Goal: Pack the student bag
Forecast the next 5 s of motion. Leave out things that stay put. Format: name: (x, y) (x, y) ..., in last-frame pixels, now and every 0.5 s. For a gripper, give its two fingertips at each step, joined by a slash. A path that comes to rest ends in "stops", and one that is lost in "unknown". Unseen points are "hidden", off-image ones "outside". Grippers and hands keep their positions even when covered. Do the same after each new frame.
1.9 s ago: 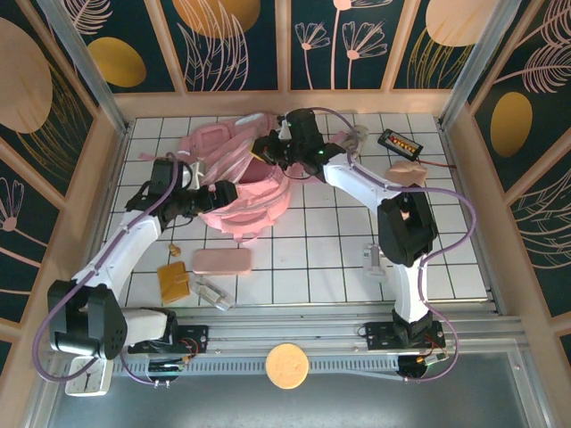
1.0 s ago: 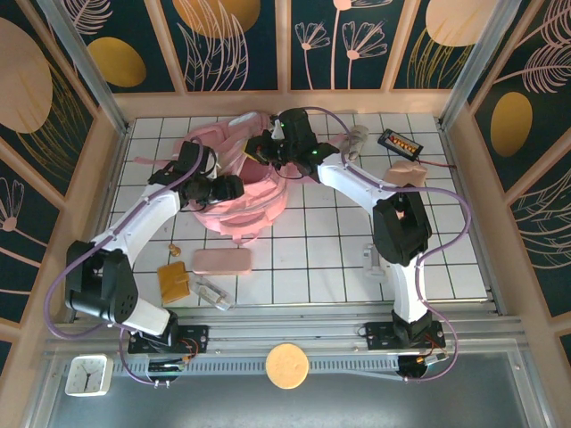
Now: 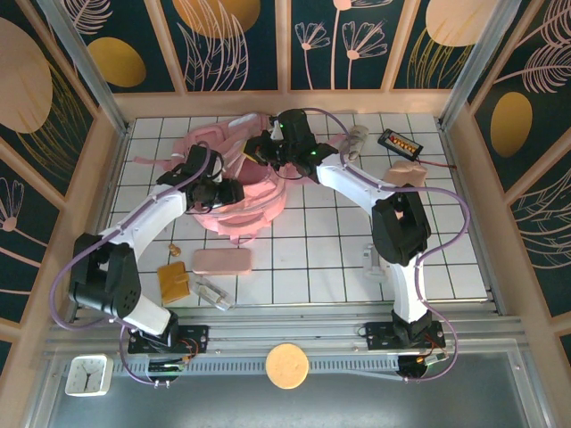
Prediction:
pink backpack: (234, 175) (234, 174) (232, 174) (234, 175) (237, 177) (239, 178) (243, 173) (246, 167) (244, 163) stops
robot's left gripper: (228, 198)/(240, 195) (234, 195)/(237, 194) (227, 196)/(228, 196) (187, 211)/(188, 211) (193, 182)/(223, 180) (210, 163)/(240, 170) (238, 158)/(240, 159) (244, 138)/(246, 138) (217, 129)/(219, 128) (220, 138)/(222, 137) (220, 140)/(222, 140)
robot's right gripper: (242, 151)/(243, 151) (242, 150)/(243, 150) (246, 153)/(247, 153) (261, 151)/(261, 152) (254, 143)/(254, 143) (243, 146)/(244, 146) (265, 152)/(271, 158) (268, 182)/(271, 184) (279, 181)/(283, 183) (236, 207)/(243, 180) (233, 276)/(229, 247)

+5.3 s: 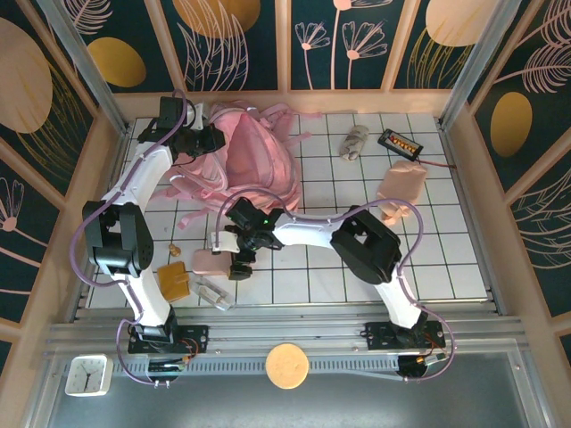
pink backpack: (240, 163) (240, 163) (240, 163) (244, 167) (252, 170) stops
pink pencil case: (222, 261) (221, 261) (243, 228) (261, 162) (262, 167) stops
clear plastic stationery case: (212, 293) (212, 293) (212, 293) (212, 293) (212, 293) (212, 293) (212, 293) (212, 293) (213, 286) (239, 253) (262, 197)
robot's left gripper: (220, 141)/(222, 140) (220, 141)/(222, 140) (220, 141)/(222, 140) (231, 143)/(233, 142) (241, 148)/(243, 147) (241, 148)/(243, 147) (240, 149)/(242, 149) (237, 151)/(239, 150) stops
robot's right gripper: (230, 274)/(226, 245) (231, 271)/(230, 251) (251, 242)/(256, 221) (265, 176)/(278, 161) (246, 175)/(266, 159) (272, 151)/(294, 141) (236, 280)/(254, 258) (210, 308)/(225, 280) (212, 296)/(223, 276) (244, 277)/(253, 263) (275, 179)/(287, 179)

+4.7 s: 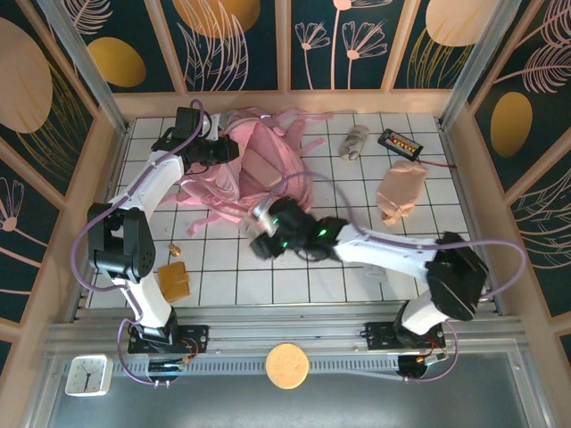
pink backpack: (252, 171) (252, 171) (252, 171) (249, 169) (243, 171) (241, 172) (240, 172) (240, 173) (242, 174) (253, 180) (257, 180)
pink pencil case: (260, 169) (260, 169) (260, 169) (258, 168) (253, 169) (251, 170) (250, 170) (250, 171) (251, 173) (264, 178) (269, 181)
clear plastic stationery case: (255, 234) (266, 173) (251, 182) (247, 179) (243, 183) (240, 185) (239, 185) (240, 186) (243, 186) (255, 192) (260, 194)
small orange notebook: (173, 282) (173, 282) (173, 282) (173, 282) (173, 282) (174, 282) (196, 280) (233, 252) (272, 185) (264, 173) (262, 173)
robot's left gripper: (234, 151)/(236, 151) (236, 152)/(238, 152) (235, 151)/(237, 150) (232, 147)/(234, 146) (227, 150)/(229, 150) (223, 153)/(225, 152) (222, 153)/(224, 153) (223, 152)/(225, 152) (226, 157)/(228, 156) (241, 161)/(243, 160) (234, 166)/(255, 155)
robot's right gripper: (254, 245)/(265, 235) (258, 172)/(270, 174) (254, 189)/(275, 187) (200, 281)/(218, 263) (166, 285)/(185, 267) (172, 285)/(189, 271) (181, 275)/(181, 275) (254, 257)/(254, 257) (287, 185)/(288, 185) (260, 168)/(267, 170) (296, 171)/(314, 171)

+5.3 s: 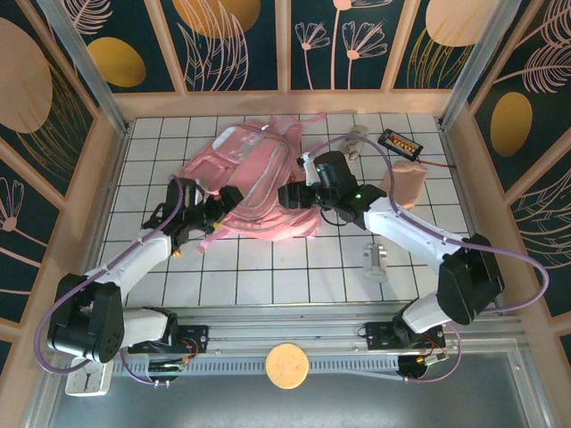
pink backpack: (255, 177) (251, 177) (243, 172) (236, 167) (245, 174) (253, 177) (257, 177) stops
robot's left gripper: (224, 215)/(241, 196) (221, 216)/(234, 193) (215, 210)/(224, 188) (211, 208)/(219, 186) (207, 190)/(214, 170) (214, 196)/(219, 177) (232, 200)/(234, 190) (235, 191)/(235, 191) (237, 182)/(237, 181) stops
robot's right gripper: (280, 194)/(297, 190) (268, 193)/(281, 195) (264, 171)/(274, 176) (255, 166)/(257, 167) (257, 159)/(257, 159) (261, 153)/(261, 153) (262, 156)/(263, 156) (289, 159)/(302, 163) (267, 211)/(281, 207) (259, 208)/(273, 203) (266, 207)/(267, 207)

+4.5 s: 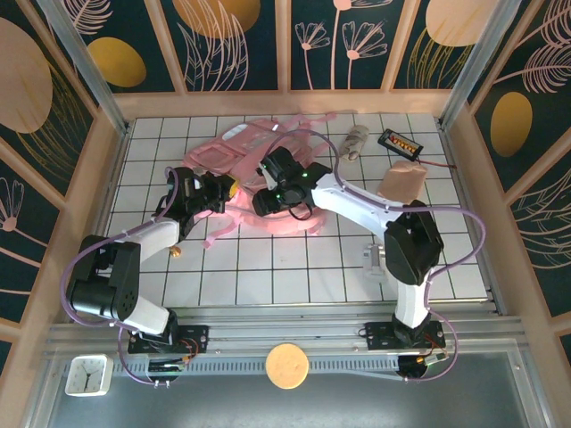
pink backpack: (261, 176) (261, 176) (260, 177) (257, 179) (264, 184) (268, 185) (270, 184) (270, 184) (268, 185) (260, 186) (256, 186)
robot's left gripper: (237, 182)/(237, 181) (237, 182)/(237, 181) (234, 189)/(234, 189) (230, 191)/(230, 190) (222, 178)/(222, 177) (203, 192)/(211, 168) (232, 207)/(235, 185) (236, 198)/(236, 197) (229, 203)/(229, 203) (226, 207)/(226, 207) (218, 211)/(221, 203)
robot's right gripper: (259, 208)/(273, 204) (266, 207)/(267, 207) (273, 211)/(274, 211) (288, 205)/(289, 205) (283, 207)/(284, 207) (251, 211)/(251, 211) (251, 212)/(251, 212) (253, 211)/(253, 211) (306, 213)/(306, 213) (313, 174)/(313, 174) (321, 170)/(334, 164)

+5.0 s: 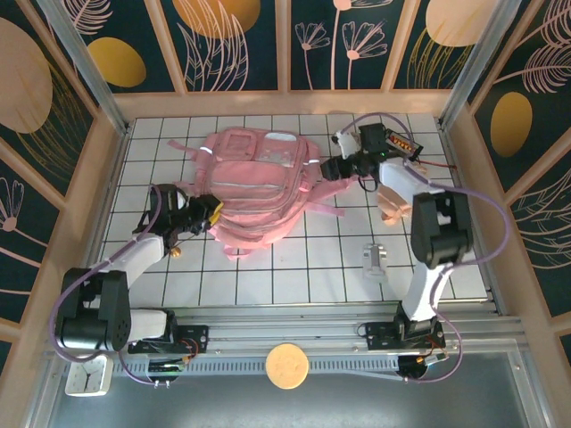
robot's left gripper: (219, 211)/(221, 203) (213, 208)/(219, 193) (214, 210)/(221, 193) (215, 213)/(222, 197) (214, 214)/(221, 196) (205, 206)/(219, 184) (222, 209)/(235, 188) (222, 207)/(235, 186) (223, 209)/(238, 190) (223, 214)/(239, 197) (220, 214)/(238, 197)
robot's right gripper: (321, 169)/(334, 164) (290, 187)/(297, 165) (284, 196)/(287, 175) (282, 199)/(284, 190) (282, 199)/(282, 199) (280, 205)/(280, 205) (274, 213)/(274, 213) (262, 215)/(262, 215) (255, 212)/(264, 217) (263, 210)/(263, 211) (279, 205)/(280, 205)

